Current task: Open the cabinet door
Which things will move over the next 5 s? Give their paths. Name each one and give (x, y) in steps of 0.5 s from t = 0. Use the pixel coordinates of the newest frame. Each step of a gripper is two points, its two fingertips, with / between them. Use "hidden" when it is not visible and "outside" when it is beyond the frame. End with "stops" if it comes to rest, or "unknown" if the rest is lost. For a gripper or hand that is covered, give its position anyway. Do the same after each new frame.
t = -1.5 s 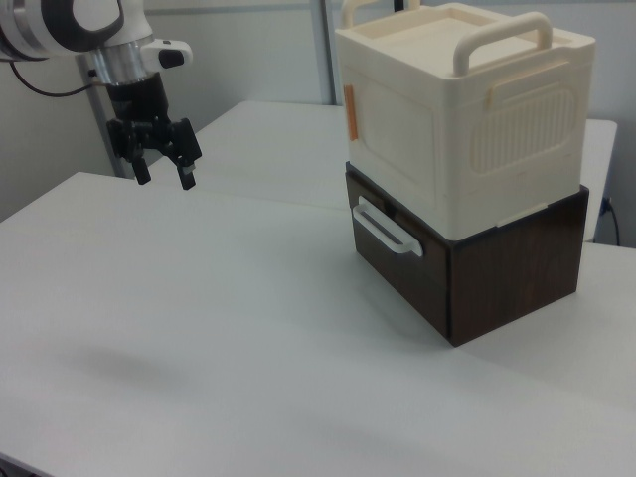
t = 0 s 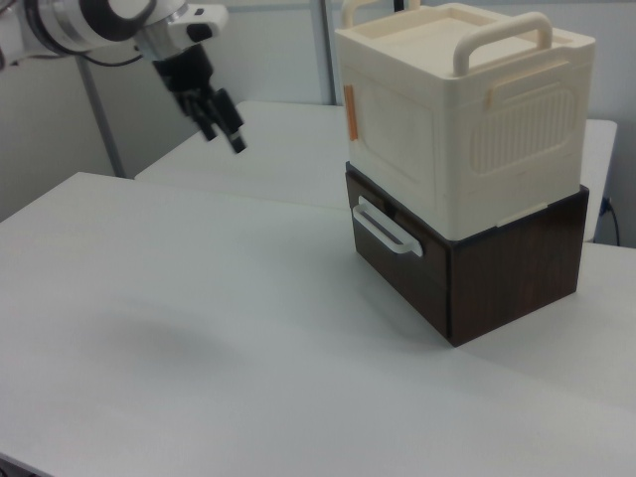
gripper: (239, 151)/(213, 140) (300, 116)/(278, 105) (344, 101)/(320, 86) (351, 115)/(325, 100) (355, 106)/(331, 94) (355, 103)/(338, 92) (358, 103)/(349, 97) (353, 101)/(349, 99) (346, 105)/(342, 102) (313, 127)/(305, 120) (264, 125)/(246, 108)

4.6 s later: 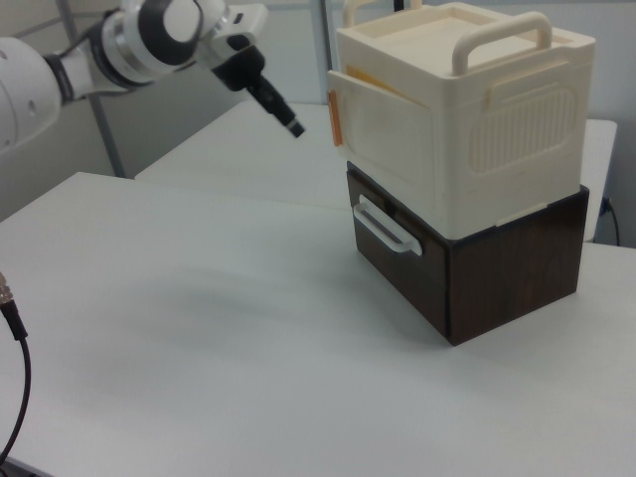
cream cabinet door with copper handle: (380, 138) (380, 138) (380, 138) (380, 138) (380, 138) (378, 139) (374, 141) (360, 153) (346, 165) (352, 177) (361, 190)
gripper: (303, 132)/(292, 121) (265, 118)/(246, 100) (290, 72)/(264, 51) (323, 49)/(293, 31) (352, 54)/(320, 38) (354, 60)/(320, 49) (345, 75)/(313, 65) (324, 89)/(287, 87) (300, 113)/(260, 112) (281, 126)/(240, 124) (271, 163)/(231, 158)

